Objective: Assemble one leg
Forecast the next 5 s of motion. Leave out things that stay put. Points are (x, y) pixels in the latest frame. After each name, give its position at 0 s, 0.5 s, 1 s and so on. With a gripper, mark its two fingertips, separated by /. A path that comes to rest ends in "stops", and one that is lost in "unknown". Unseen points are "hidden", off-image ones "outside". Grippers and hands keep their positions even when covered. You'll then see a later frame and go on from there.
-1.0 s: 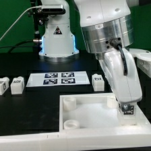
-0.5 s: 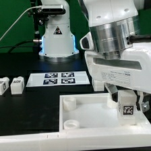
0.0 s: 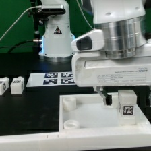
white tagged table leg: (127, 109) (127, 109) (127, 108) (126, 109) (127, 108) (127, 108) (127, 108) (127, 108) (127, 108) (122, 108) (121, 108)
white square tabletop: (99, 113) (99, 113) (99, 113) (99, 113) (99, 113) (99, 113) (99, 113) (99, 113) (99, 113) (95, 112) (94, 113)
gripper: (112, 104)/(145, 104) (117, 105)/(143, 102) (121, 104)/(136, 105) (124, 102)/(133, 107) (128, 101)/(131, 108) (126, 98)/(134, 112) (120, 99)/(144, 108) (115, 102)/(149, 102) (121, 102)/(141, 103) (114, 102)/(129, 105) (113, 101)/(130, 103)

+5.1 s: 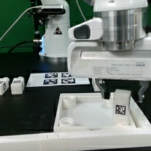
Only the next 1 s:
gripper: (112, 98)/(134, 100) (112, 80)/(147, 77) (111, 82)/(146, 79)

